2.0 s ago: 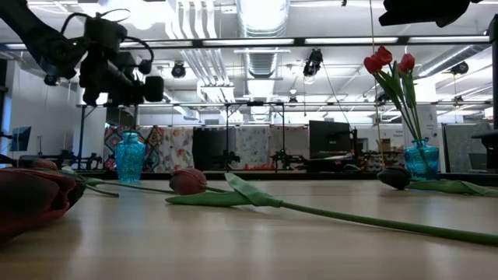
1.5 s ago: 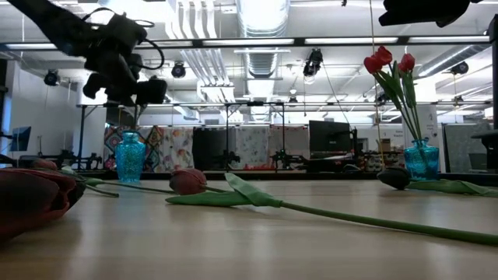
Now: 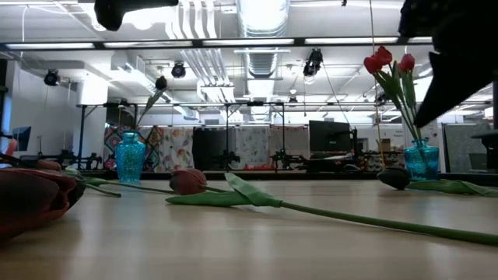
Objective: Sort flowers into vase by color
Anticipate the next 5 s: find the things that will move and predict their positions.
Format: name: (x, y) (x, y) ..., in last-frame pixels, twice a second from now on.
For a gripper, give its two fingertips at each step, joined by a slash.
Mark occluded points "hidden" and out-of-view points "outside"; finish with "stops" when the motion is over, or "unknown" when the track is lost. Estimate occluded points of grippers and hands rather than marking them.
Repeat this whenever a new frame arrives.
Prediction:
black tulip: (451, 186) (451, 186) (451, 186) (429, 183) (391, 178) (354, 173) (294, 184) (287, 191) stops
red tulip: (300, 206) (300, 206) (300, 206) (300, 206) (300, 206) (300, 206) (300, 206) (300, 206) (300, 206) (307, 205) (315, 203)
robot's left gripper: outside outside (192, 14)/(195, 9) (213, 52)/(214, 45) (211, 58)/(211, 52) (187, 59)/(186, 53) (171, 81)/(171, 76) (171, 92)/(177, 83) (201, 99)/(213, 83) (203, 166)/(220, 154) (238, 187)/(253, 176)
robot's right gripper: (419, 141)/(423, 136) (458, 171)/(465, 161) (488, 181)/(493, 171) (425, 189)/(439, 181) (412, 202)/(419, 199) (314, 159)/(314, 159) (241, 181)/(241, 181) (251, 157)/(263, 154) (333, 96)/(343, 95) (390, 113)/(391, 111) (468, 100)/(447, 102)

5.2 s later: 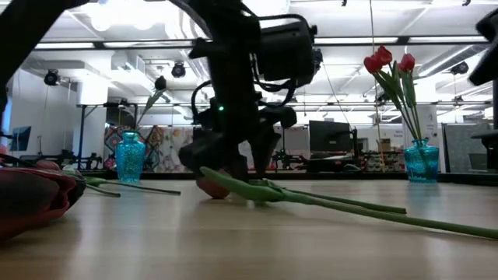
black tulip: (289, 191) (289, 191) (272, 182) (256, 101) (226, 34) (167, 23) (87, 14) (111, 6) (135, 30) (160, 53) (148, 66)
red tulip: (319, 202) (321, 202) (316, 202) (299, 199) (291, 198) stops
robot's left gripper: (244, 187)/(258, 177) (229, 189)/(244, 185) (240, 183)/(240, 183) (259, 95)/(259, 95) (218, 6)/(218, 6) outside outside outside outside (161, 18)/(161, 18) (148, 28)/(148, 28)
robot's right gripper: outside/(480, 96) outside outside outside outside (476, 53)/(451, 53) (380, 87)/(380, 78) (304, 79)/(309, 72) (278, 82)/(284, 79) (281, 97)/(288, 93) (280, 97)/(289, 95)

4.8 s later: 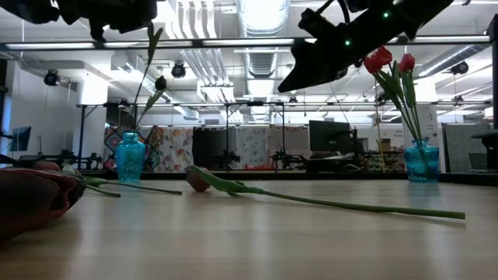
black tulip: (150, 61) (146, 75) (144, 82) (143, 87) (142, 93) (140, 100) stops
robot's left gripper: (150, 23)/(150, 23) (146, 42)/(146, 42) (142, 56)/(142, 56) (141, 57)/(141, 57) (142, 63)/(142, 63) (143, 77)/(143, 77) (139, 76)/(140, 76) (138, 75)/(145, 76) (134, 67)/(146, 68) (142, 57)/(153, 58) (132, 47)/(143, 48)

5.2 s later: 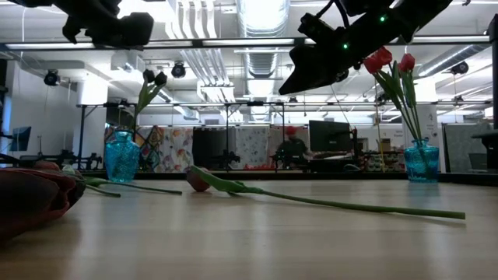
black tulip: hidden hidden hidden hidden hidden hidden hidden hidden (49, 105) (91, 38) (169, 108)
black tulip: (39, 191) (39, 191) (39, 191) (39, 191) (39, 191) (38, 190) (36, 189) (37, 182) (52, 130) (105, 56) (165, 172)
robot's left gripper: (131, 46)/(142, 47) (141, 30)/(150, 30) outside outside outside outside outside outside (75, 99)/(75, 99) outside (192, 115)/(192, 115)
robot's right gripper: (281, 100)/(291, 98) (280, 99)/(290, 96) (276, 76)/(286, 78) (292, 43)/(295, 56) (336, 52)/(327, 70) (406, 58)/(375, 82) (468, 37)/(410, 70) (450, 39)/(402, 68) (450, 25)/(407, 53) (439, 13)/(400, 39) (362, 44)/(351, 57)

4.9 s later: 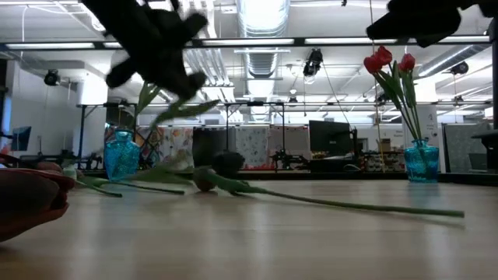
black tulip: (170, 114) (166, 85) (163, 56) (160, 27) (146, 27) (133, 27) (125, 29) (127, 33) (129, 37) (130, 55) (132, 78)
robot's left gripper: (192, 99)/(192, 99) (217, 113)/(217, 113) outside outside outside outside (119, 7)/(119, 7) (127, 16)/(127, 16) (124, 1)/(124, 1) (130, 28)/(130, 28) (128, 58)/(128, 58)
robot's right gripper: (378, 35)/(362, 51) (309, 61)/(308, 63) outside outside (286, 3)/(293, 3) outside outside outside (291, 3)/(302, 2) stops

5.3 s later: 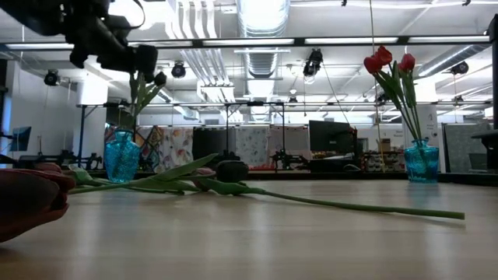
black tulip: (133, 92) (133, 90) (133, 92) (137, 92) (147, 96) (151, 98) stops
robot's left gripper: (131, 70)/(134, 71) (128, 65)/(140, 69) (123, 75)/(138, 76) (109, 71)/(131, 70) (121, 47)/(137, 37) (143, 24)/(157, 3) (162, 82)/(188, 61) (173, 126)/(195, 125) (184, 137)/(201, 143) (157, 129)/(164, 136) (156, 146)/(165, 159)
robot's right gripper: (291, 2)/(302, 3) (291, 1)/(302, 3) outside/(302, 3) outside/(302, 1) outside (302, 9)/(307, 13) (364, 16)/(361, 22) (390, 4)/(380, 15) (391, 2)/(382, 14) outside/(380, 10) (383, 4)/(377, 16)

